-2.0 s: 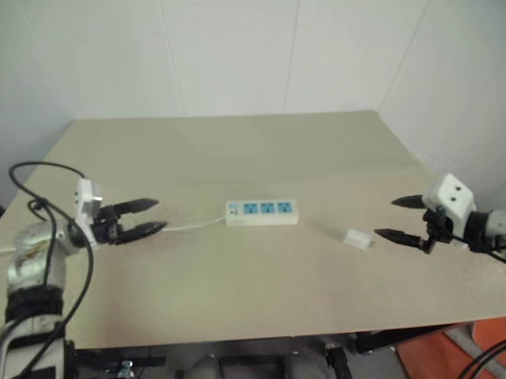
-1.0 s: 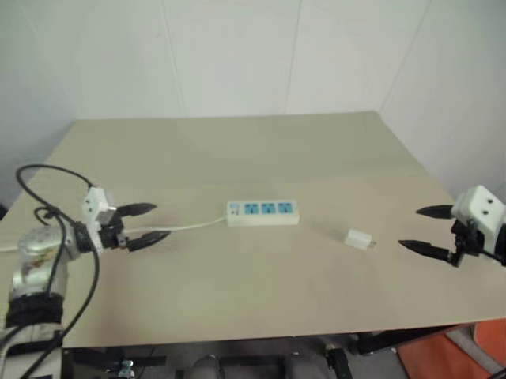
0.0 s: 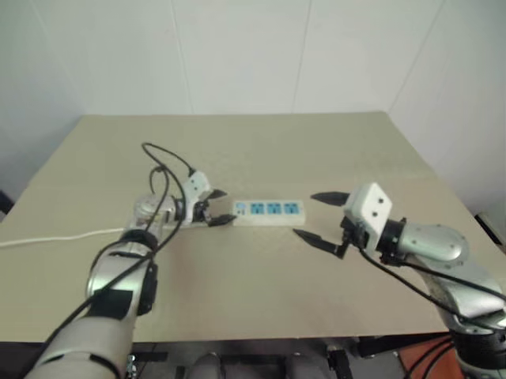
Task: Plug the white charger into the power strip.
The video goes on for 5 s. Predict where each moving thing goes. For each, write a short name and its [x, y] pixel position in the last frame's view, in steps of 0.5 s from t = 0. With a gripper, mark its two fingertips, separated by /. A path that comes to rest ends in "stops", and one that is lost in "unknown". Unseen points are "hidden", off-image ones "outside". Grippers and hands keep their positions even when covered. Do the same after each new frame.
white power strip with blue sockets: [270, 212] [270, 212] [270, 212] [272, 213] [263, 222] [257, 226] [258, 225] [259, 225] [257, 221] [260, 211] [255, 208]
left gripper: [228, 193]/[237, 216] [235, 196]/[247, 217] [234, 206]/[246, 226] [235, 212]/[246, 230] [221, 220]/[232, 239] [215, 220]/[225, 241] [216, 216]/[223, 239] [216, 212]/[222, 237] [229, 206]/[237, 229] [229, 208]/[243, 229] [222, 203]/[235, 225]
right gripper: [310, 197]/[293, 229] [311, 204]/[292, 235] [316, 205]/[295, 234] [313, 206]/[293, 233] [300, 208]/[281, 235] [295, 208]/[276, 235] [298, 208]/[279, 234] [302, 207]/[282, 234] [310, 208]/[289, 234] [314, 210]/[293, 236] [304, 211]/[281, 235]

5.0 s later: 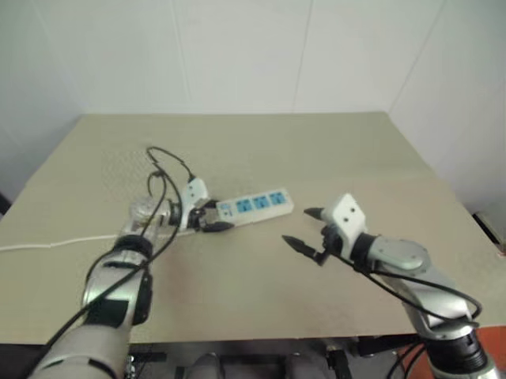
white power strip with blue sockets: [255, 208] [251, 227] [253, 233] [254, 238] [253, 237] [253, 237] [254, 237] [262, 250] [274, 268] stops
white charger: hidden hidden hidden hidden hidden hidden hidden [368, 245] [368, 245] [364, 241] [348, 221]
left gripper: [222, 203]/[235, 225] [218, 228]/[238, 248] [230, 226]/[247, 249] [208, 222]/[221, 247] [214, 225]/[227, 250] [220, 228]/[233, 254] [225, 233]/[237, 256] [230, 241]/[239, 266] [241, 249]/[242, 279] stops
right gripper: [304, 211]/[281, 235] [296, 212]/[276, 236] [302, 212]/[283, 236] [305, 208]/[285, 232] [310, 205]/[289, 229] [315, 203]/[293, 226] [319, 201]/[297, 225] [334, 200]/[319, 229] [347, 215]/[346, 245] [341, 218]/[344, 246] [332, 203]/[330, 227]

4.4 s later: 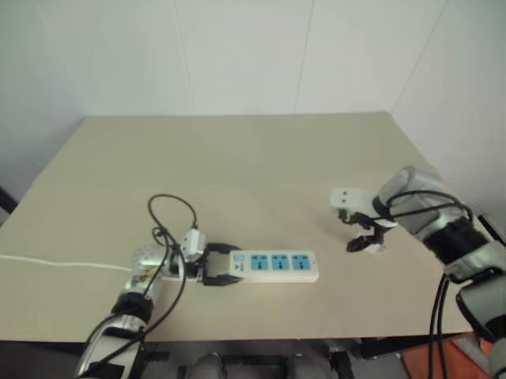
white charger: [368, 245] [352, 225] [335, 206] [293, 201] [259, 236] [254, 246] [259, 244] [257, 248] [256, 251] [255, 254] [254, 255]
right gripper: [343, 221]/[346, 250] [334, 206]/[333, 231] [325, 191]/[319, 211] [288, 191]/[284, 205] [254, 223]/[250, 236] [250, 233]/[246, 246] [255, 231]/[251, 245] [252, 236]/[249, 250] [251, 240]/[248, 253] [250, 242]/[248, 256] [253, 243]/[251, 259]

